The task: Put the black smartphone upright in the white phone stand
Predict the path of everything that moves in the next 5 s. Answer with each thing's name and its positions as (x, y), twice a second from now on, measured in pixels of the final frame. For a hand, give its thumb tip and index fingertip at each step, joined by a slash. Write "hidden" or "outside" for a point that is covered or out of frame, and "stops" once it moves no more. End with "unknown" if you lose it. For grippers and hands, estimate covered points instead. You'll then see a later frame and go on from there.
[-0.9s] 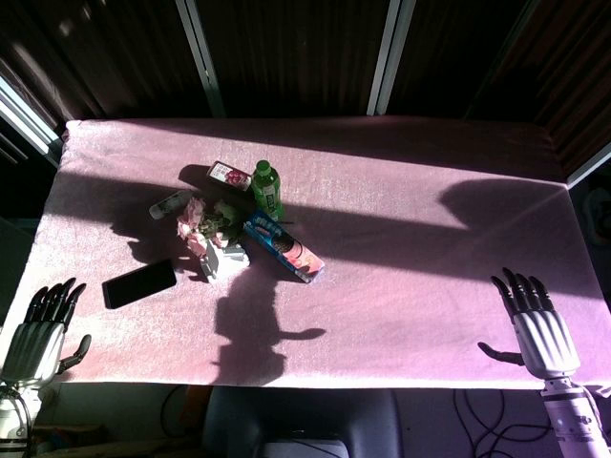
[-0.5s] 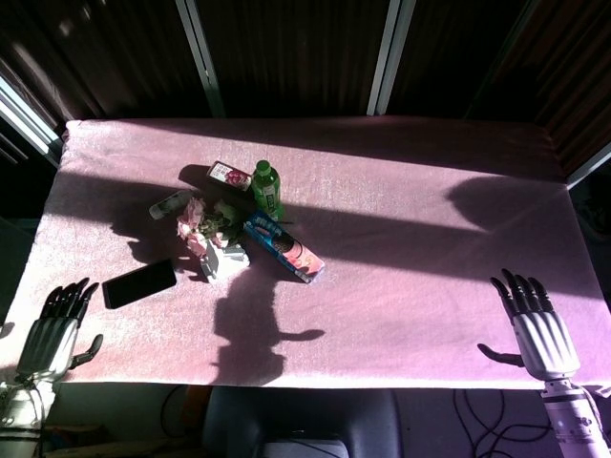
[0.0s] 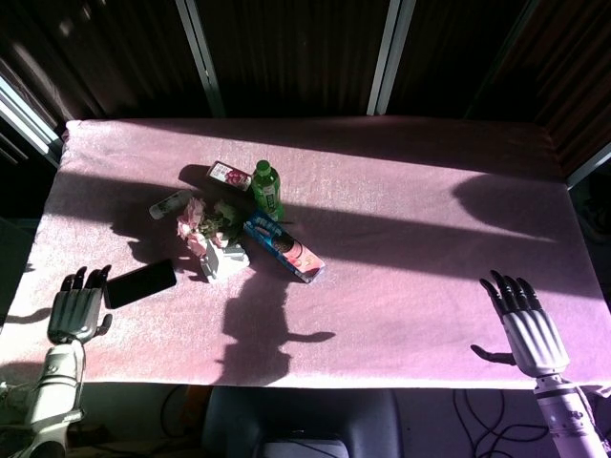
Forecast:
black smartphone: (139, 283) (139, 283) (139, 283) (139, 283) (139, 282) (140, 283) (144, 288) (134, 285) (135, 276) (170, 257) (198, 246)
left robot hand: (109, 316)/(109, 266) (150, 308)/(149, 259) (150, 302)/(146, 256) (150, 299)/(145, 257) (147, 297)/(142, 258) (147, 298)/(144, 261) (149, 303)/(149, 266) (140, 301)/(139, 262) (145, 292)/(140, 253) (182, 272)/(169, 237) (209, 260)/(192, 228)

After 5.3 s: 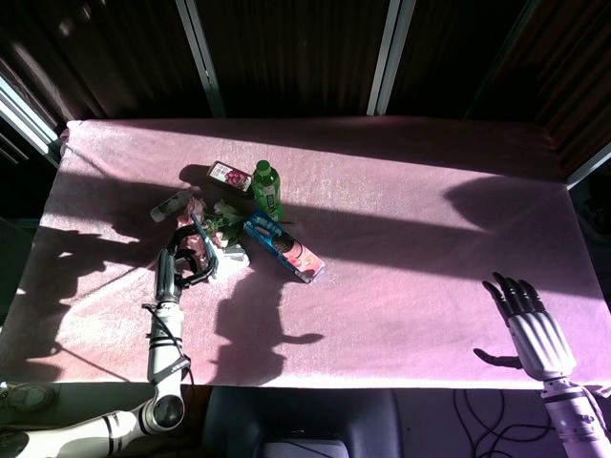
left robot hand: (214, 259)/(198, 228) (216, 261)/(201, 230) (216, 262)/(200, 233) (216, 264)/(201, 237) (219, 268)/(206, 238) (221, 268)/(208, 237) (221, 266)/(207, 235) (219, 265)/(199, 228) (209, 270)/(186, 225) (177, 287)/(160, 235) (102, 323)/(95, 270)

